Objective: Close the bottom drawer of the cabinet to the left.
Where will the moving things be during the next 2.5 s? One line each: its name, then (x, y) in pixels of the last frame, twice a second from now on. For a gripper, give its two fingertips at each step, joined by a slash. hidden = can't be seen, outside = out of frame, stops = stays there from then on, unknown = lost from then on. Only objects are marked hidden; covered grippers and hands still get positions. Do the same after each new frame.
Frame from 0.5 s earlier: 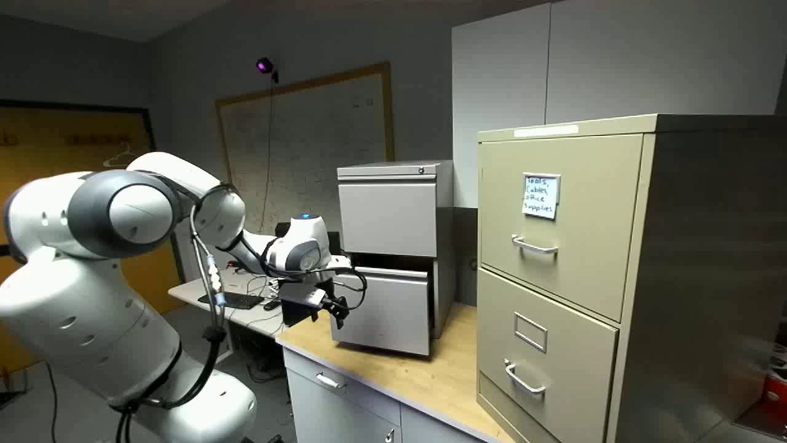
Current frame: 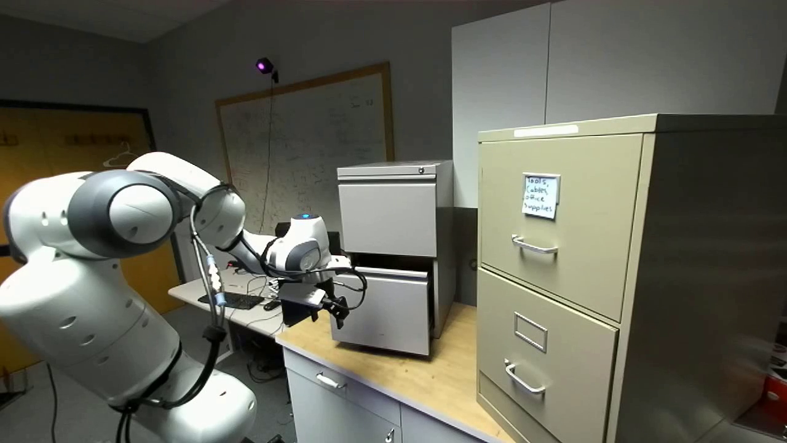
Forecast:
gray metal drawer: (385, 306) (385, 306) (385, 306) (385, 305) (389, 299) (393, 293)
robot gripper: (341, 327)/(315, 320) (354, 321)/(329, 315) (367, 304)/(351, 300) (378, 287)/(372, 285) (387, 273)/(382, 272) (395, 261)/(390, 260)

